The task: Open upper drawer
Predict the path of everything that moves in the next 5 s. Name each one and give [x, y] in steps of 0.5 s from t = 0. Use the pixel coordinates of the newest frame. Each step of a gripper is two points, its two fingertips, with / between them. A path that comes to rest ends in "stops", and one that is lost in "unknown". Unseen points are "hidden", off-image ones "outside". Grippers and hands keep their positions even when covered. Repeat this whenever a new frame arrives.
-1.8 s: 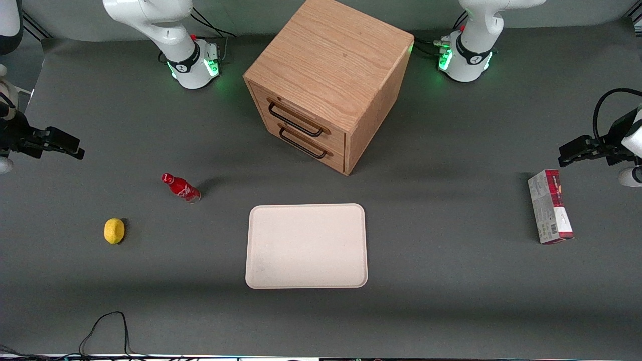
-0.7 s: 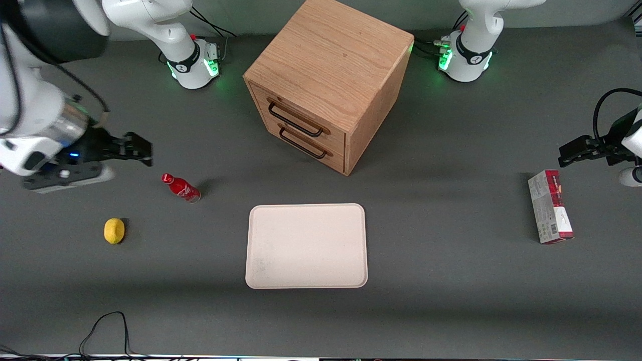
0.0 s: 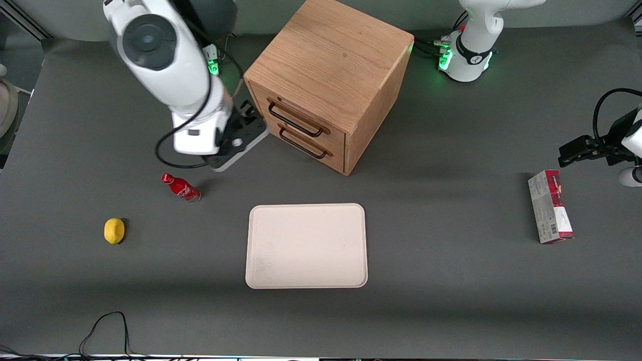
gripper: [223, 155]/[253, 132] [261, 144]/[284, 116] [268, 141]/[287, 111] [265, 142]/[283, 112] [269, 146]/[286, 117] [277, 144]/[293, 116] [276, 146]/[293, 119] [276, 146]/[293, 119] [276, 147]/[292, 120] [272, 153]/[289, 127] [268, 156]/[286, 131]

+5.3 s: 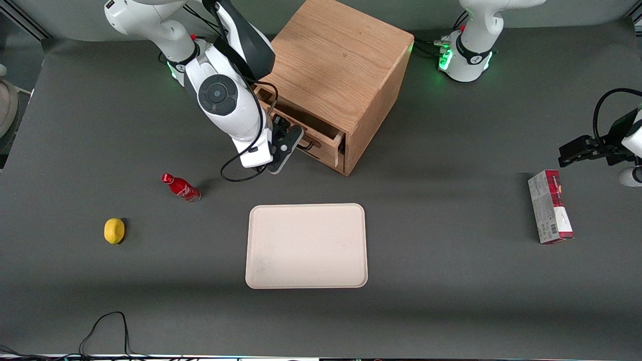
wooden upper drawer with black handle: [317, 92] [315, 95] [312, 99] [304, 111] [297, 121] [290, 130] [283, 140] [278, 147] stops
gripper: [266, 159]/[284, 134] [262, 164]/[280, 138] [260, 167]/[278, 142] [250, 180]/[270, 156] [239, 195]/[260, 170] [231, 202]/[252, 178] [218, 211]/[240, 188] [210, 217]/[234, 194] [206, 218]/[231, 193] [182, 208]/[211, 182] [107, 186]/[147, 174]

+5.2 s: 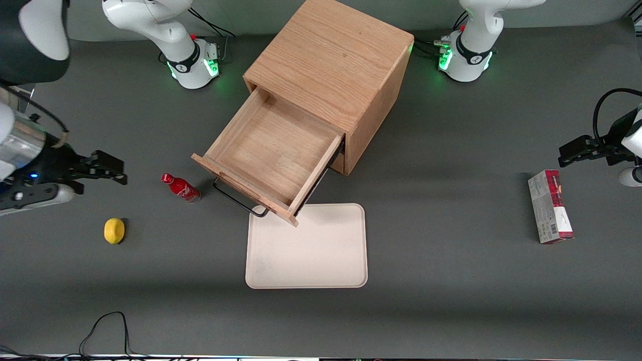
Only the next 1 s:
gripper: [85, 185]/[125, 177] [36, 163]/[75, 161] [39, 158]/[78, 157]

